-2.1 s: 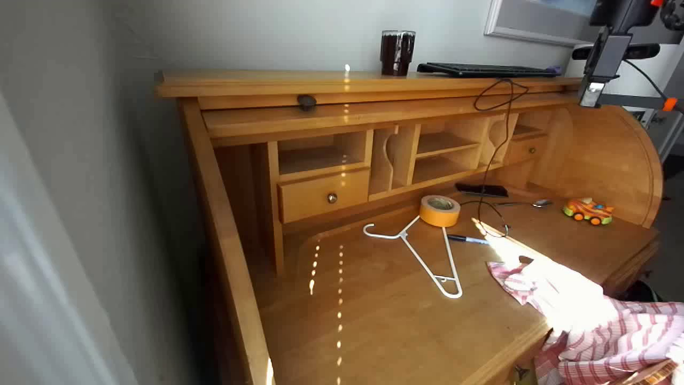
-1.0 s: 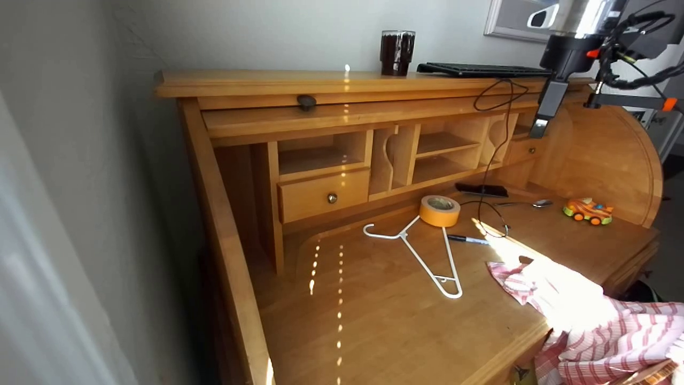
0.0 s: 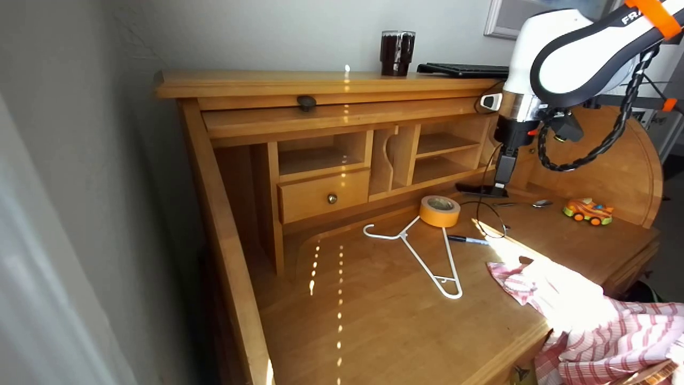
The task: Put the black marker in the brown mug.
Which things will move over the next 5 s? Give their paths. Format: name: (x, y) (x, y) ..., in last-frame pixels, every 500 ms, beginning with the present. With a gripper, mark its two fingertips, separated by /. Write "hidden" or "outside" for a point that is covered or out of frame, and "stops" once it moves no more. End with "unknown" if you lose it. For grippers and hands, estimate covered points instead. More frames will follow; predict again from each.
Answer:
black marker: (468, 240) (468, 240) (468, 240) (468, 240) (468, 240) (468, 240) (468, 240) (468, 240) (470, 241) (476, 247) (485, 255)
gripper: (500, 179)/(497, 195) (493, 220)/(497, 235) (484, 229)/(486, 244) (482, 230)/(484, 245) (478, 230)/(481, 246) (464, 225)/(468, 242) (476, 231)/(478, 248) (478, 237)/(481, 255) (474, 241)/(475, 249) (475, 243)/(476, 246) (489, 254)/(490, 257)

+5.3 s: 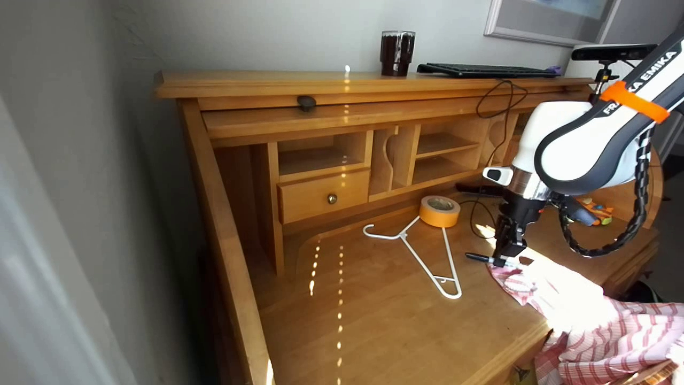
black marker: (492, 261) (507, 231) (535, 130) (567, 11) hidden hidden hidden hidden hidden (406, 0) (403, 1)
gripper: (496, 261)/(498, 265) (502, 236)/(504, 239) (549, 162)/(555, 162) (547, 3)/outside outside outside outside outside outside outside outside

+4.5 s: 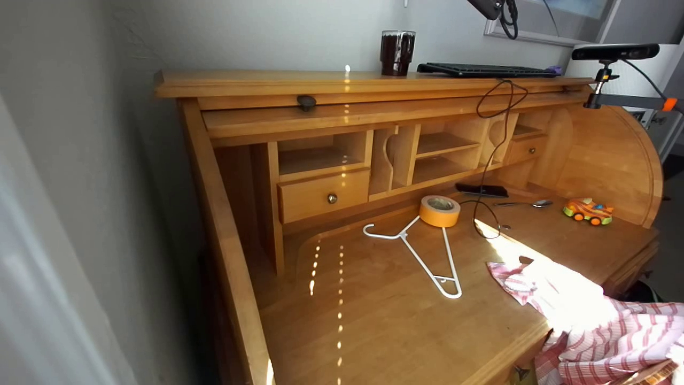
black marker: (406, 0) (403, 1) (402, 1) (402, 1) (402, 1) (400, 2) (397, 5) (392, 11) (390, 16) (388, 20) (389, 29)
gripper: outside outside outside outside outside outside outside (393, 4)/(389, 2) (390, 9)/(386, 7) (392, 13)/(385, 9) (403, 8)/outside

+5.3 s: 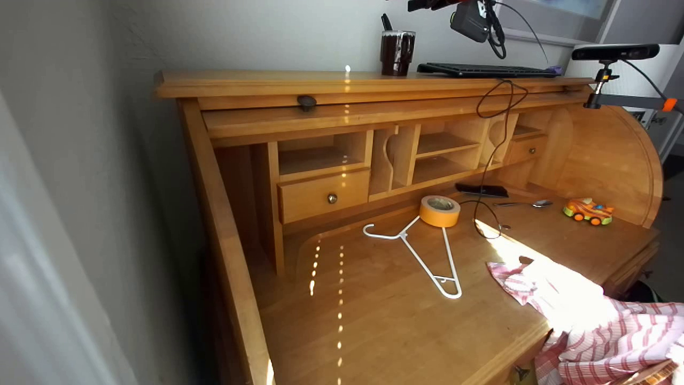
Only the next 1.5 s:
gripper: (408, 6)/outside (413, 13)/(391, 9) (457, 39)/(439, 44) (496, 126)/(488, 144)

